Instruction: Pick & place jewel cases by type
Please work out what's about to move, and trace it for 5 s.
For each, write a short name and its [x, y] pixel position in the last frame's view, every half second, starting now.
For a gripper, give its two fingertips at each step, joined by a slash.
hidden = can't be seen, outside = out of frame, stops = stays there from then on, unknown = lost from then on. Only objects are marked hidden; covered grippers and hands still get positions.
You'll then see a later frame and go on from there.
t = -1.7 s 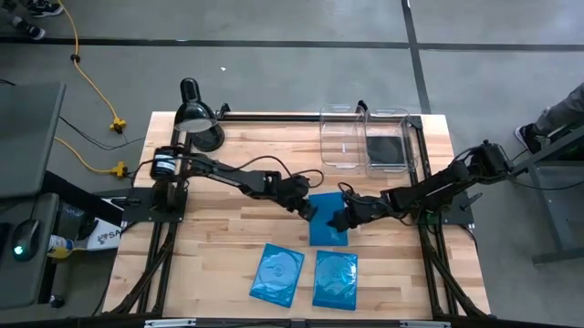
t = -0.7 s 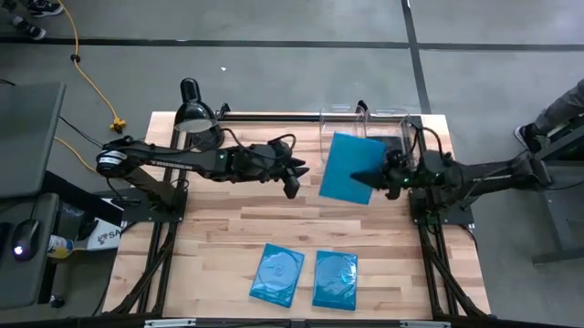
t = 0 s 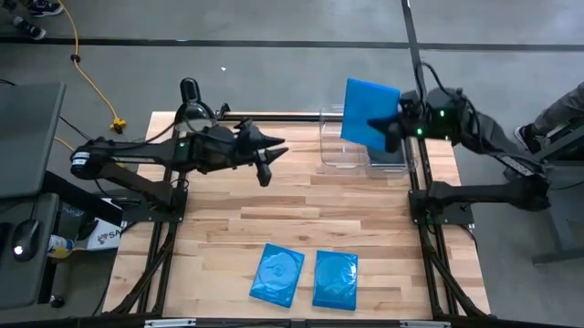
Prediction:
blue jewel case: [370, 115] [358, 102] [348, 115] [343, 130] [339, 138] [339, 141] [341, 145] stops
robot's left gripper: [285, 140]/[289, 147] [262, 126]/[265, 135] [239, 118]/[242, 128] [239, 124]/[242, 134] [240, 129]/[242, 138] [240, 130]/[242, 139] [240, 131]/[242, 140] [240, 133]/[242, 142] [250, 151]/[252, 159] [264, 197]/[267, 204] [248, 244]/[253, 249]
robot's right gripper: [366, 124]/[366, 124] [360, 104]/[360, 104] [347, 120]/[347, 120] [339, 136]/[339, 136] [337, 142]/[337, 142] [334, 142]/[339, 143] [343, 123]/[350, 126] [357, 113]/[362, 114] [360, 154]/[362, 149] [359, 189]/[362, 181] [351, 212]/[356, 203]

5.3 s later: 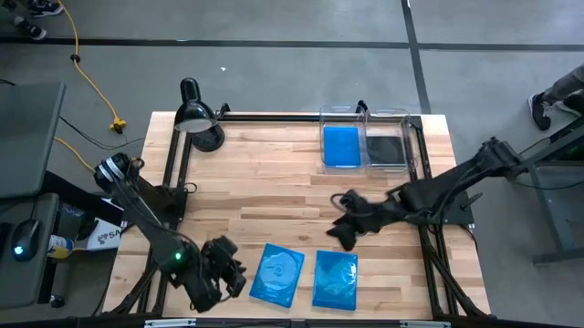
blue jewel case: [277, 275] [277, 275] [277, 275] [283, 276] [287, 277] stops
blue jewel case in plastic wrap: [336, 281] [336, 281] [336, 281] [336, 281] [336, 281] [335, 281] [335, 282] [361, 278] [381, 263] stops
robot's left gripper: [242, 264]/[247, 269] [244, 278]/[249, 283] [249, 273]/[255, 277] [254, 273]/[259, 277] [260, 277]/[265, 281] [259, 276]/[264, 280] [259, 276]/[264, 280] [259, 275]/[264, 279] [259, 275]/[264, 279] [263, 278]/[268, 282] [268, 283]/[272, 287]
robot's right gripper: [329, 232]/[335, 223] [303, 256]/[311, 251] [302, 260]/[311, 257] [306, 270]/[315, 267] [312, 272]/[321, 268] [311, 272]/[320, 269] [306, 280]/[315, 277] [330, 278]/[340, 274] [327, 266]/[337, 261] [308, 270]/[317, 267] [305, 268]/[314, 265]

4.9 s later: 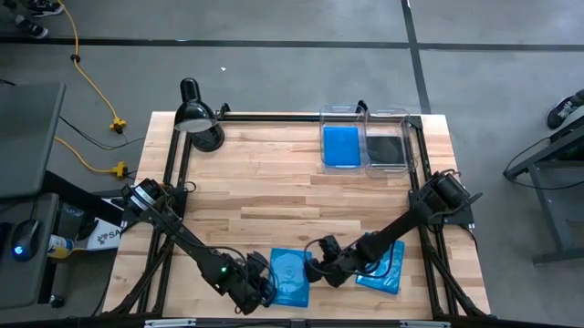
blue jewel case: [289, 278] [292, 279] [290, 279] [290, 277] [292, 271] [293, 263] [294, 248] [331, 207] [358, 176] [359, 145] [353, 128]
robot's left gripper: [266, 282]/[271, 286] [269, 285]/[274, 289] [271, 282]/[275, 286] [271, 281]/[275, 285] [273, 277]/[277, 282] [265, 271]/[269, 277] [238, 250]/[242, 256] [243, 246]/[247, 252] [254, 217]/[259, 222] [255, 195]/[261, 200] [255, 193]/[260, 199]
robot's right gripper: [305, 269]/[314, 266] [302, 263]/[312, 261] [302, 266]/[312, 264] [295, 265]/[304, 264] [289, 264]/[296, 262] [289, 267]/[290, 266] [292, 247]/[292, 247] [329, 204]/[329, 204] [360, 179]/[360, 179] [362, 141]/[362, 141] [348, 125]/[348, 125]

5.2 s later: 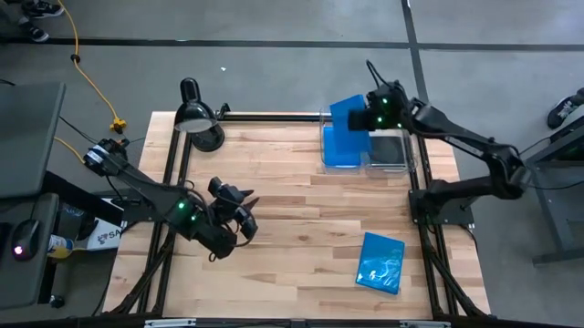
blue jewel case: [350, 125] [342, 126] [342, 127] [342, 132] [340, 138] [340, 139] stops
robot's left gripper: [254, 191]/[259, 197] [254, 191]/[259, 198] [250, 188]/[254, 195] [249, 186]/[254, 193] [249, 184]/[254, 190] [249, 183]/[254, 190] [253, 186]/[258, 192] [304, 194]/[306, 202] [322, 217]/[321, 224] [320, 219]/[318, 225] [320, 223]/[318, 229]
robot's right gripper: [348, 122]/[348, 122] [340, 122]/[340, 122] [340, 123]/[340, 123] [340, 125]/[342, 126] [336, 125]/[342, 126] [336, 122]/[343, 123] [346, 103]/[351, 103] [379, 146]/[385, 145] [380, 196]/[388, 194] [395, 246]/[404, 244] [397, 263]/[407, 261]

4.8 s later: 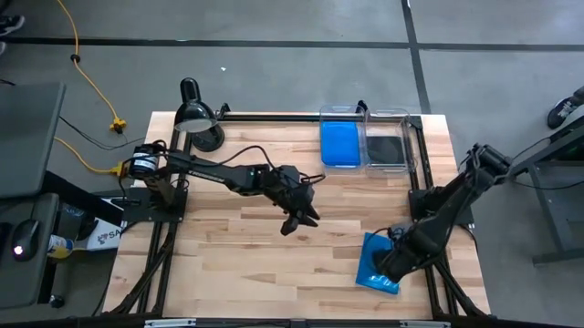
blue jewel case in plastic wrap: [381, 263] [381, 263] [378, 265] [347, 257] [327, 249] [324, 248] [324, 248] [328, 249] [325, 250] [323, 253] [319, 254]
robot's left gripper: [321, 219]/[319, 225] [320, 229]/[319, 234] [320, 229]/[318, 234] [303, 228]/[303, 234] [293, 233]/[294, 238] [296, 238]/[299, 242] [298, 241]/[304, 243] [303, 247]/[308, 247] [302, 240]/[308, 241] stops
robot's right gripper: [399, 262]/[409, 260] [402, 260]/[413, 257] [389, 263]/[396, 262] [360, 260]/[362, 259] [333, 233]/[334, 233] [353, 234]/[356, 233] [349, 232]/[360, 227] [345, 232]/[356, 227] [329, 244]/[339, 238] [327, 245]/[336, 240] [326, 247]/[333, 242]

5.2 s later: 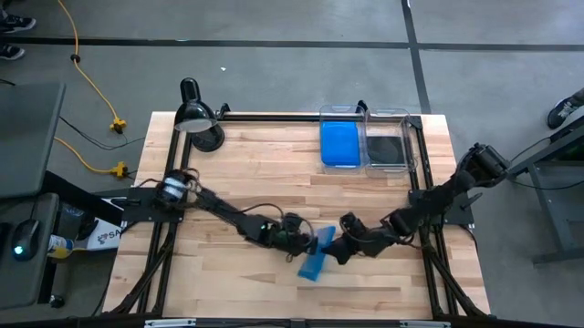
blue jewel case in plastic wrap: [317, 253] [322, 251] [326, 248] [332, 239] [340, 205] [346, 170] [346, 134] [360, 83] [352, 98] [345, 122] [339, 132]
robot's left gripper: [306, 238]/[311, 239] [310, 236]/[316, 237] [311, 233]/[315, 234] [309, 208]/[313, 212] [299, 168]/[301, 176] [272, 150]/[273, 159] [264, 149]/[265, 158] [263, 153]/[264, 162] [260, 156]/[260, 165] [232, 146]/[233, 155] [195, 157]/[195, 166]
robot's right gripper: [322, 249]/[327, 244] [322, 244]/[326, 242] [334, 244]/[338, 242] [335, 240]/[335, 240] [336, 204]/[336, 204] [359, 175]/[359, 175] [356, 143]/[356, 143] [360, 75]/[360, 75] [354, 91]/[354, 91] [346, 118]/[346, 118] [339, 127]/[339, 127]

